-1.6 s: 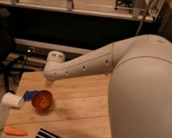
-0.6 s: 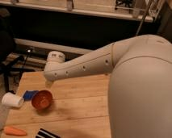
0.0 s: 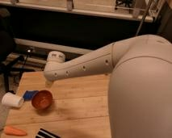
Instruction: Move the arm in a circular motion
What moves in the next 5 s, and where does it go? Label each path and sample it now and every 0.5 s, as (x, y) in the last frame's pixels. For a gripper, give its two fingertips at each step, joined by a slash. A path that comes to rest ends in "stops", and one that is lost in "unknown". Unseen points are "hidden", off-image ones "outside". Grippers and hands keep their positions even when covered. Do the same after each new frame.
robot's right gripper: (47, 86)/(52, 67) (46, 84)/(52, 66) (55, 63)/(61, 46) (79, 66)/(88, 53) (80, 84)/(89, 68) (52, 99)/(58, 80) (40, 77)/(44, 57) (63, 64)/(70, 47) (74, 81)/(82, 65) (59, 91)/(64, 72) (34, 75)/(34, 54)

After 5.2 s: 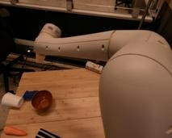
robot's right gripper: (37, 61)/(37, 40) (62, 48)/(67, 29) (80, 74)/(89, 59) (68, 101)/(73, 82) (37, 96)/(36, 73) (46, 53)/(46, 31) (79, 47)/(86, 30) (80, 74)/(88, 58) (52, 99)/(53, 78) (31, 84)/(29, 62) (60, 49)/(65, 28)

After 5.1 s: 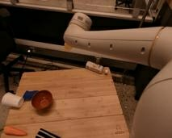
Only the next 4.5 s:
robot's right gripper: (65, 49)/(71, 29) (77, 83)/(86, 66) (58, 104)/(63, 84) (30, 80)/(32, 57) (56, 37)/(60, 14) (82, 48)/(92, 30) (72, 86)/(79, 68) (45, 102)/(48, 81) (41, 64)/(44, 43) (71, 35)/(81, 15)

